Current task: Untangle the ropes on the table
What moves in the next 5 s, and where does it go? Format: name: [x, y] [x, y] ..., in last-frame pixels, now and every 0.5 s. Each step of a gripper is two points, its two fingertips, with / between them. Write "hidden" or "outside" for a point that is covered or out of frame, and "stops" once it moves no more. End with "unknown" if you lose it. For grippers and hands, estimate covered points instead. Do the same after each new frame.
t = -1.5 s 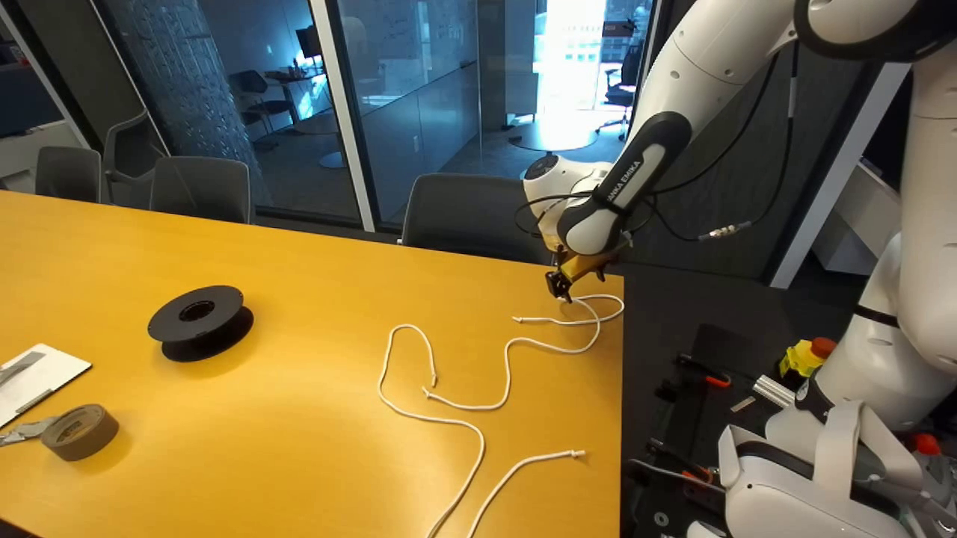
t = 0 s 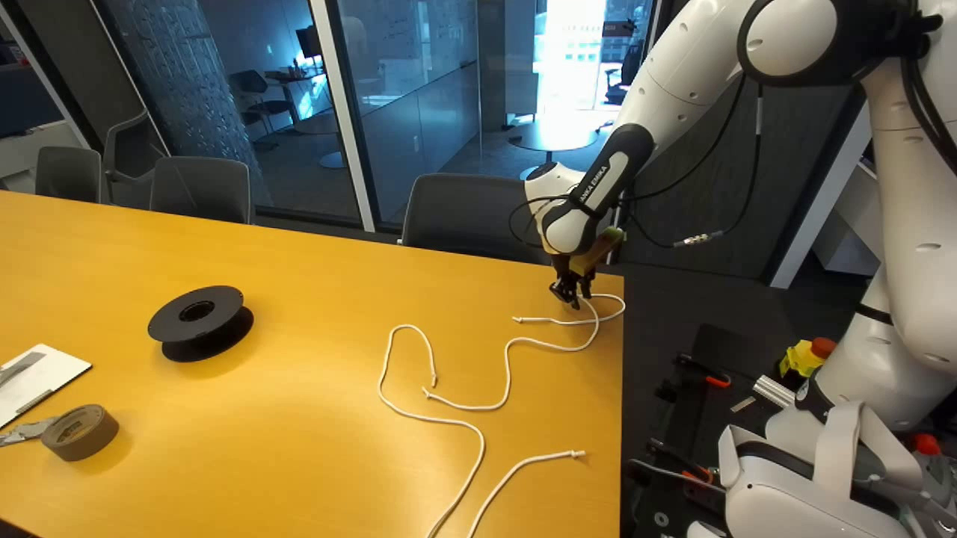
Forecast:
short white rope: [538, 344] [522, 341] [506, 338] [486, 331] [471, 319] [478, 321] [487, 328] [497, 331] [516, 333] [524, 334] [526, 335]
gripper: [588, 297]/[577, 307] [575, 301]/[575, 302] [531, 292]/[530, 293] [468, 250]/[467, 251] [453, 215]/[452, 215] [488, 228]/[487, 228] [525, 254]/[524, 254] [549, 272]/[548, 273] [589, 274]/[588, 275] [598, 275]/[597, 275] [601, 278]/[598, 279]

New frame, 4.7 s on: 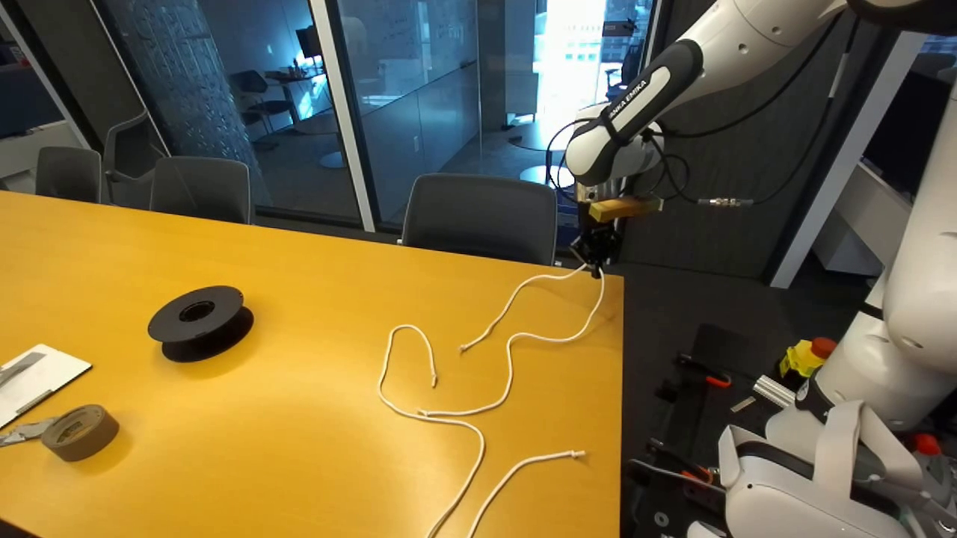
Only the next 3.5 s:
gripper: [599, 277]/[598, 277] [605, 277]/[595, 280] [617, 273]/[589, 281] [630, 269]/[602, 288] [657, 253]/[630, 279] [677, 218]/[649, 245] stops

